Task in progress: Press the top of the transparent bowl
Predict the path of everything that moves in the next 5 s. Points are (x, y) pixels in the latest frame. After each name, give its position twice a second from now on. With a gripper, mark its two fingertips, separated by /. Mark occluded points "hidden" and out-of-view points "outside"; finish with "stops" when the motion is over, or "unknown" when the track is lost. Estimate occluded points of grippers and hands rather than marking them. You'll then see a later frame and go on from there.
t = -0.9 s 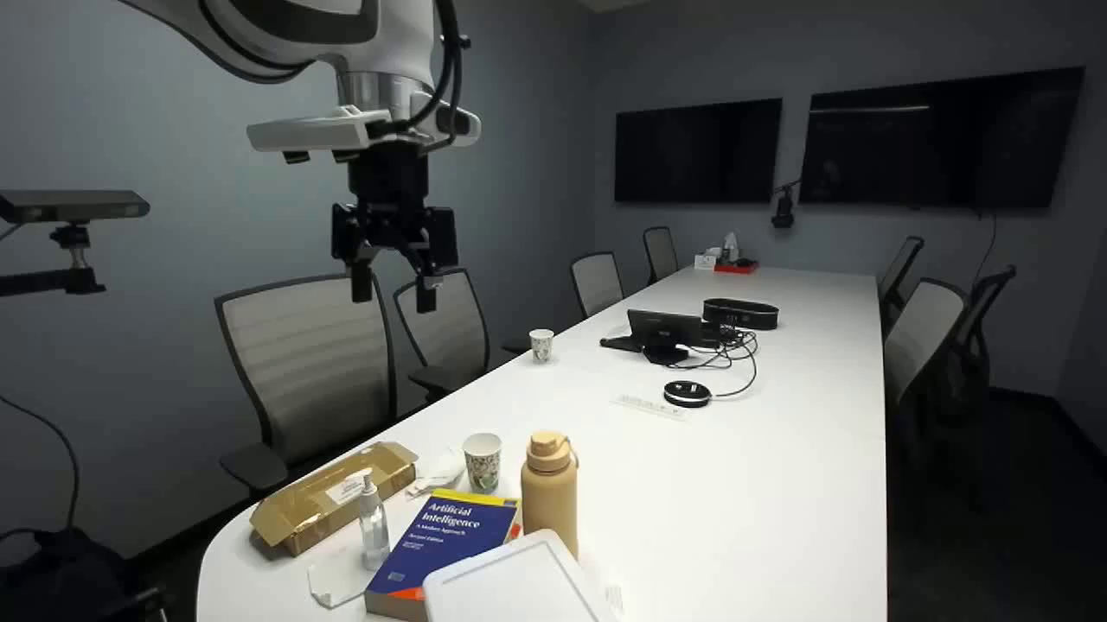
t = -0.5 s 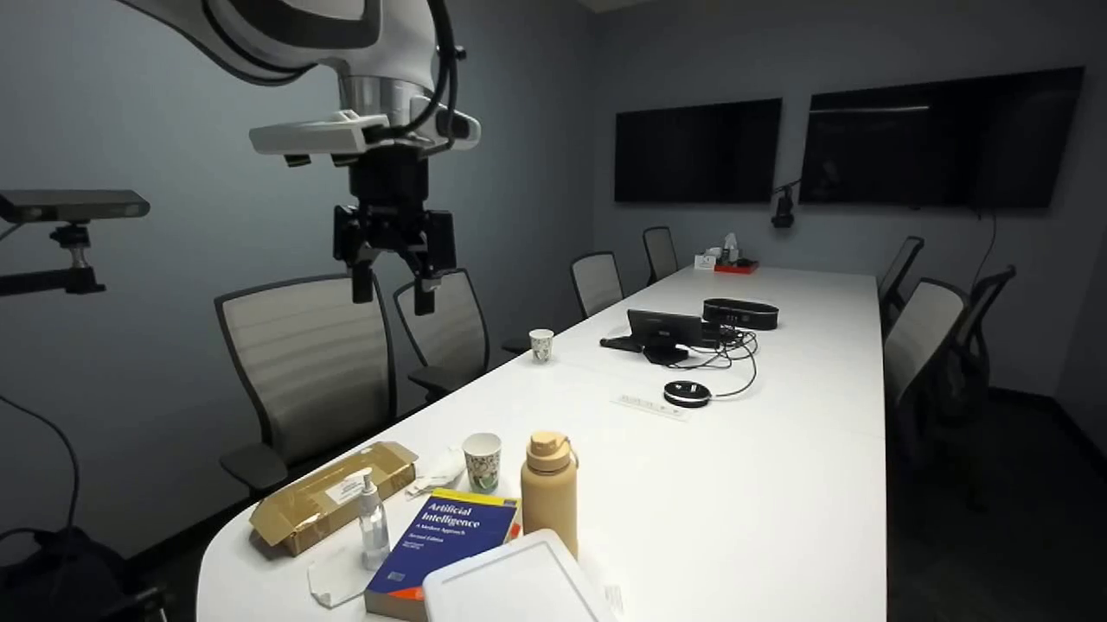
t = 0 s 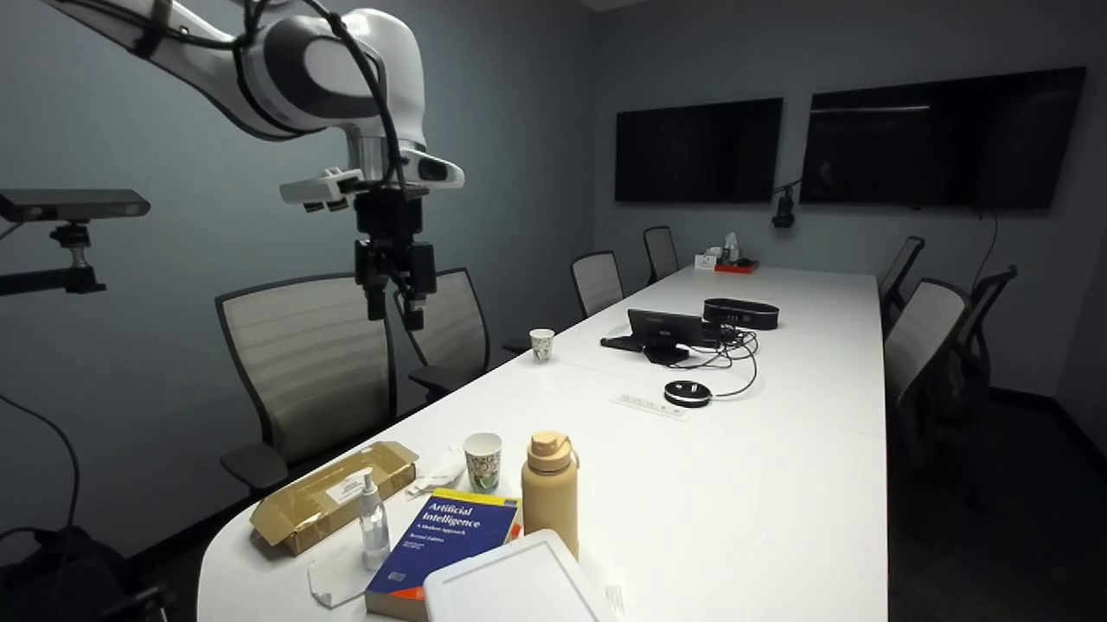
gripper: (416, 330)/(380, 320) (389, 342)/(370, 332) (347, 353)/(342, 343) (351, 383)/(349, 377) (363, 416)/(363, 416) (372, 439)/(372, 438) (372, 456)/(372, 456) (367, 469)/(367, 469) stops

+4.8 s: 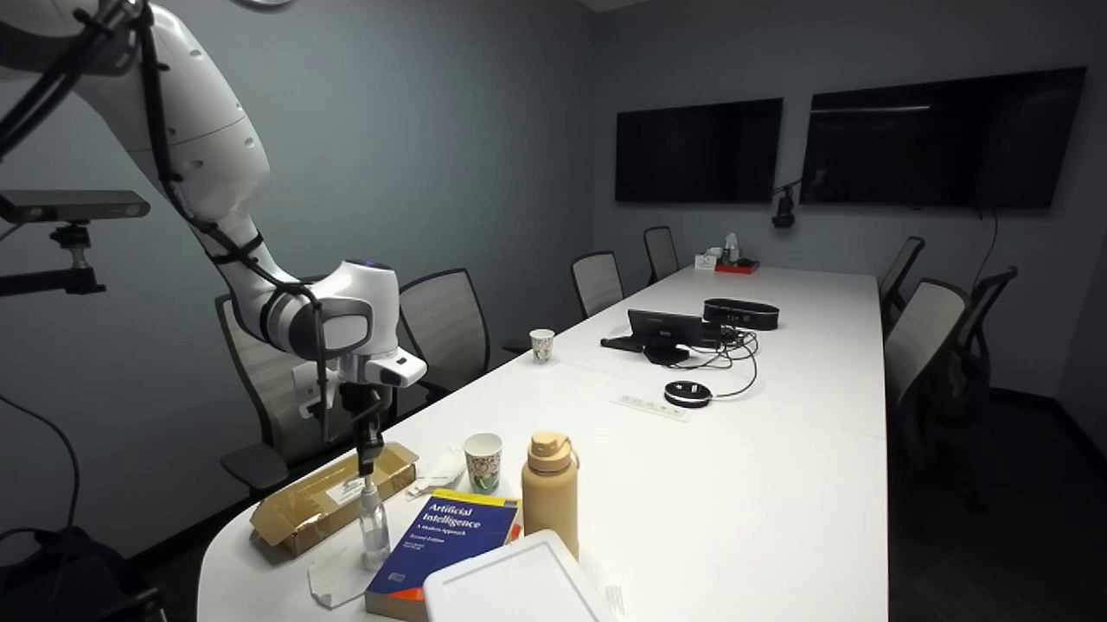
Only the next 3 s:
gripper: (367, 472)/(367, 471) (365, 474)/(365, 474) (366, 475)/(366, 475) (368, 472)/(368, 471) (375, 454)/(375, 453) (384, 414)/(383, 413) (390, 375)/(378, 366)

